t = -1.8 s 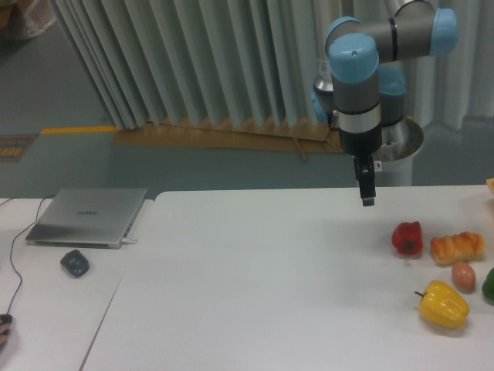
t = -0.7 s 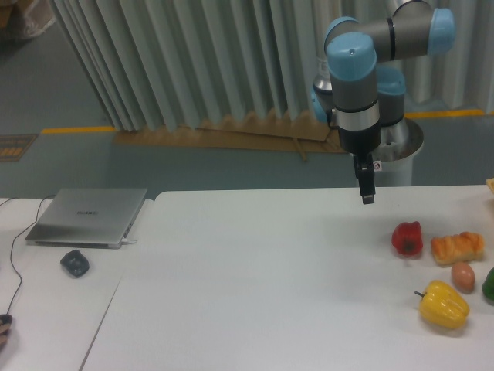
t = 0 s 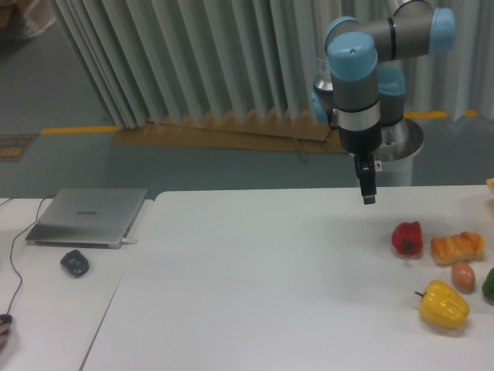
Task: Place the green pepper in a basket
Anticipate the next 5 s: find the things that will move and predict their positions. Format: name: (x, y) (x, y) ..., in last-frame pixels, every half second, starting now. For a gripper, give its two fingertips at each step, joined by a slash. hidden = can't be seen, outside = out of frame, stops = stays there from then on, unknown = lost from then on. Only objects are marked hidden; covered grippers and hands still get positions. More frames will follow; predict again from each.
gripper: (384, 200)/(378, 173) (399, 203)/(390, 176) (399, 204)/(390, 177) (398, 207)/(389, 180) (397, 208)/(388, 180) (395, 208)/(386, 180) (398, 208)/(386, 181) (447, 203)/(423, 178) outside/(471, 178) outside/(489, 206) outside

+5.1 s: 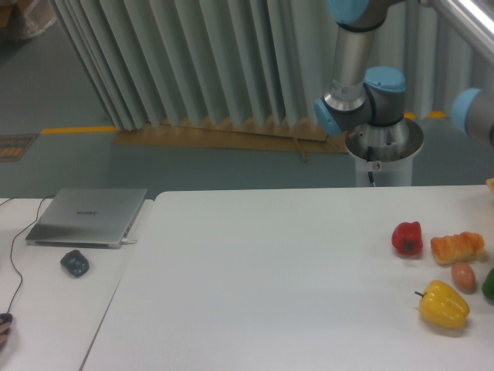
green pepper: (492, 286) (492, 286) (492, 286) (492, 286) (492, 286) (492, 286) (492, 286) (492, 286) (492, 286) (491, 276) (490, 270)

